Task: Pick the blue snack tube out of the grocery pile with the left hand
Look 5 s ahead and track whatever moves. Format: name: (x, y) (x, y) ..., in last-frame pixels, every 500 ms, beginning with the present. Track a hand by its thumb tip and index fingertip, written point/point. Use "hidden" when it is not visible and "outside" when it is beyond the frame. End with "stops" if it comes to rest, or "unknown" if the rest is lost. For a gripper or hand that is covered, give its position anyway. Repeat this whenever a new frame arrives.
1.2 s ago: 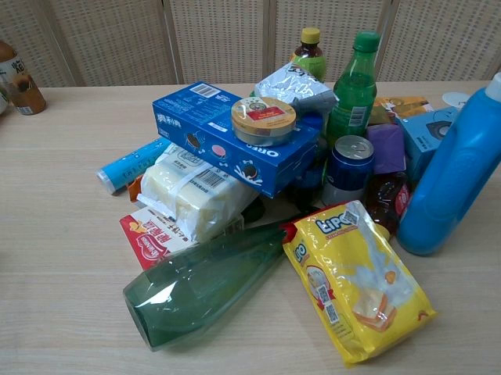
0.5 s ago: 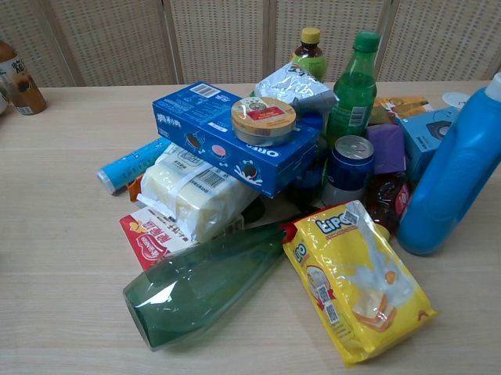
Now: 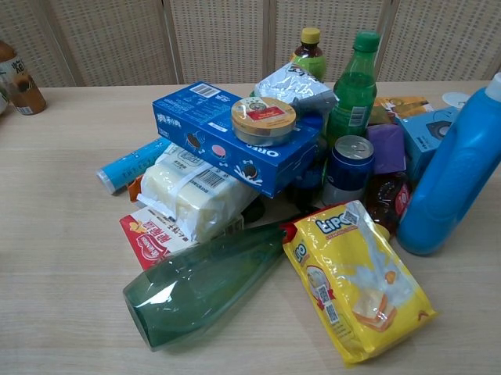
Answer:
blue snack tube: (137, 163) (137, 163) (137, 163) (138, 163) (132, 157) (133, 158) (132, 155) (132, 152) (133, 155) (136, 136) (97, 73)
left robot hand: outside (68, 145)/(64, 104) (101, 167)/(96, 127) (110, 177)/(106, 137) (91, 170)/(85, 130) (101, 177)/(96, 136) (106, 172)/(101, 125) (105, 171)/(107, 115) (108, 180)/(107, 138) (114, 160)/(108, 128) (117, 122)/(110, 89)

